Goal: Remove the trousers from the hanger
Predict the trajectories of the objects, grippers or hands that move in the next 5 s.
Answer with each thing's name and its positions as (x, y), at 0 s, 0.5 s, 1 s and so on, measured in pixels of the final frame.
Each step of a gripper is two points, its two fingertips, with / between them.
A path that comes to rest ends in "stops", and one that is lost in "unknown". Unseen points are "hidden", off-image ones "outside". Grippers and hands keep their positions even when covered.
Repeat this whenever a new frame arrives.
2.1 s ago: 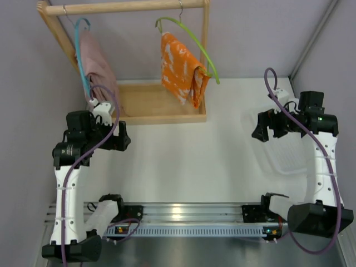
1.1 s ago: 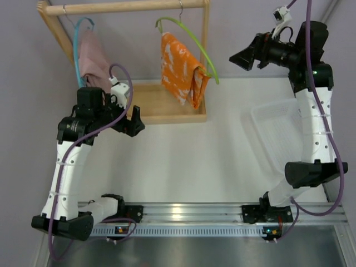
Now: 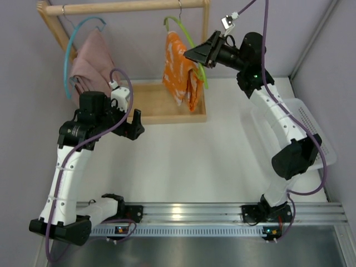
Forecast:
orange and white trousers: (182, 72) (181, 65) (170, 61) (179, 81) (175, 99) (175, 95) (159, 107) (157, 106) (163, 109) (167, 101) (167, 95)
green hanger: (186, 47) (184, 47) (181, 41) (181, 63) (179, 82) (179, 84) (167, 93) (163, 96) (167, 93) (169, 83) (170, 75)
robot's left gripper: (125, 121)/(143, 130) (120, 117)/(140, 124) (120, 109)/(141, 114) (130, 98)/(149, 102) (157, 94)/(167, 87) (169, 91)/(173, 83) (173, 84)/(173, 79) (173, 86)/(173, 85) (176, 80)/(176, 79) (178, 65)/(178, 64) (179, 57)/(179, 56)
robot's right gripper: (184, 53)/(185, 56) (181, 52)/(181, 52) (179, 45)/(179, 45) (183, 71)/(183, 71) (183, 93)/(183, 94) (181, 93)/(181, 93) (169, 105)/(169, 105) (174, 100)/(177, 96) (206, 123)/(217, 109) (195, 133)/(209, 118) (184, 132)/(197, 115)

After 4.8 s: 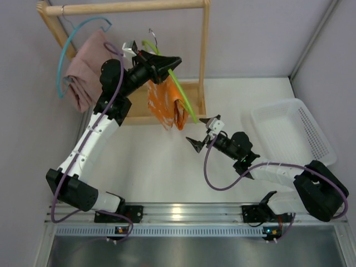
orange and white trousers: (167, 96) (167, 94) (168, 93) (168, 91) (168, 93) (171, 96) (186, 102) (196, 103) (204, 90) (252, 57) (305, 93)
green hanger: (170, 76) (171, 73) (170, 72) (170, 71) (171, 71) (173, 75) (179, 88) (182, 97) (178, 110) (167, 126) (166, 124)
robot's left gripper: (180, 59)/(180, 58) (180, 55)/(180, 54) (180, 53)/(180, 52) (179, 52)/(179, 51) (180, 52)/(180, 51) (182, 55)/(181, 54) (184, 70)/(184, 69) (187, 86)/(187, 85) (182, 104)/(182, 103) (180, 120)/(180, 119) (179, 120)/(180, 119)
robot's right gripper: (187, 136)/(199, 120) (179, 123)/(193, 107) (174, 116)/(188, 99) (176, 113)/(190, 97) (173, 96)/(190, 81) (183, 86)/(184, 86) (196, 86)/(197, 85) (208, 88)/(209, 88) (213, 68)/(214, 68) (262, 31)/(263, 31) (330, 57)/(331, 57)

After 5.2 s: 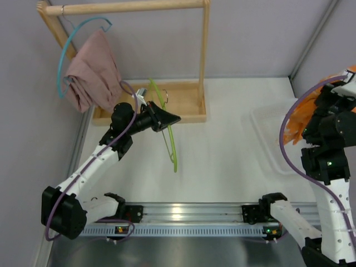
orange and white trousers: (323, 106) (328, 142) (298, 125) (282, 125) stops
green hanger: (166, 123) (166, 122) (165, 121) (167, 114) (171, 101) (173, 90) (175, 87) (175, 83) (179, 71) (183, 58) (186, 47)
robot's left gripper: (179, 118)/(180, 118) (179, 118)/(180, 117) (178, 117)/(179, 117) (179, 109)/(180, 109) (185, 92)/(185, 92) (189, 86)/(189, 85) (189, 83)/(189, 83) (188, 81)/(188, 80) (173, 90)/(178, 87) (155, 93)/(163, 94) (155, 94)/(162, 95)
robot's right gripper: (344, 78)/(345, 79) (353, 118)/(354, 118) (315, 110)/(316, 110) (284, 114)/(305, 116) (270, 102)/(292, 99) (208, 102)/(220, 92) (175, 116)/(182, 104) (171, 110)/(171, 110) (173, 96)/(173, 96) (173, 61)/(173, 61) (175, 51)/(175, 52)

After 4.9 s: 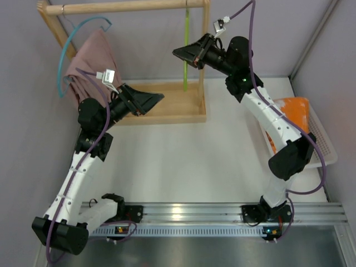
green hanger: (186, 47) (190, 48) (188, 51) (198, 45) (194, 46) (194, 47) (189, 48) (186, 45) (182, 43) (186, 42) (190, 43)
pink trousers: (94, 72) (94, 72) (94, 72) (94, 72) (94, 72) (94, 72) (101, 71) (102, 75) (101, 75) (104, 67) (121, 82)
blue hanger: (78, 51) (78, 51) (78, 51) (78, 51) (78, 51) (79, 51) (81, 51) (86, 53) (87, 50) (92, 45) (113, 63)
robot's left gripper: (155, 94)/(163, 95) (150, 95)/(158, 94) (139, 97)/(145, 93) (111, 73)/(122, 74) (41, 49)/(54, 42) (53, 58)/(61, 52) (93, 63)/(97, 60) (98, 54)/(100, 52) (99, 45)/(99, 44) (106, 37)/(106, 36) (131, 66)/(131, 66)
robot's right gripper: (174, 51)/(174, 51) (175, 61)/(182, 71) (189, 72)/(199, 77) (215, 76)/(229, 77) (221, 85)/(236, 85) (220, 84)/(235, 85) (218, 85)/(232, 86) (216, 85)/(229, 87) (215, 87)/(227, 88) (214, 87)/(226, 88) (215, 90)/(227, 85)

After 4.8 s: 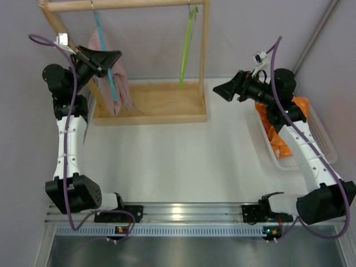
green hanger: (187, 43) (194, 44) (194, 43) (194, 41) (195, 40) (196, 40) (195, 41) (195, 42) (194, 43) (191, 44) (190, 44)
pink trousers: (110, 75) (138, 93) (134, 90) (129, 86) (129, 85) (130, 84) (128, 83) (132, 83) (142, 99) (148, 108) (152, 107)
blue hanger: (105, 54) (124, 77) (121, 74) (117, 70) (115, 68) (116, 68) (116, 68) (116, 69) (123, 83) (130, 101) (134, 118)
robot's left gripper: (119, 52)/(119, 51) (139, 78)/(139, 77) (134, 75)/(134, 75) (132, 73)/(132, 73) (131, 71)/(130, 71) (132, 70)/(131, 70) (132, 70)/(131, 70) (132, 71)/(131, 71) (137, 83)/(136, 83) (141, 100)/(141, 100) (145, 120)/(145, 120)
robot's right gripper: (215, 88)/(226, 87) (204, 107)/(217, 95) (163, 143)/(175, 122) (144, 124)/(158, 105) (134, 121)/(148, 102) (129, 118)/(143, 98) (125, 105)/(142, 86) (136, 83)/(136, 83) (143, 82)/(143, 82) (152, 84)/(152, 84) (156, 76)/(156, 76)

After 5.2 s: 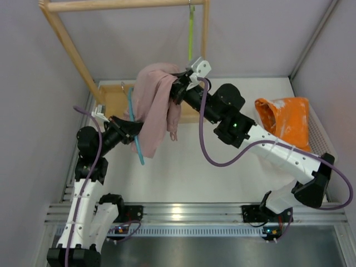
pink trousers: (154, 107) (218, 84) (253, 115) (298, 130) (314, 124) (312, 112) (317, 116) (336, 134) (314, 135) (297, 128) (295, 127)
blue hanger: (135, 123) (134, 138) (133, 132) (132, 121) (132, 116) (132, 115) (132, 112) (132, 113) (133, 114) (133, 115) (132, 106)
robot's left gripper: (146, 124)/(146, 124) (147, 136)/(148, 136) (147, 134)/(147, 134) (147, 126)/(147, 126) (147, 118)/(147, 118) (147, 118)/(147, 117) (147, 118)/(147, 117) (147, 118)/(147, 118) (147, 119)/(148, 119) (147, 120)/(148, 120) (146, 114)/(147, 114)
robot's right gripper: (159, 74)/(159, 74) (217, 37)/(217, 37) (259, 70)/(259, 70) (333, 79)/(333, 79) (354, 65)/(354, 65) outside outside outside (352, 108)/(352, 108) (310, 104)/(310, 104) (292, 109)/(313, 111)

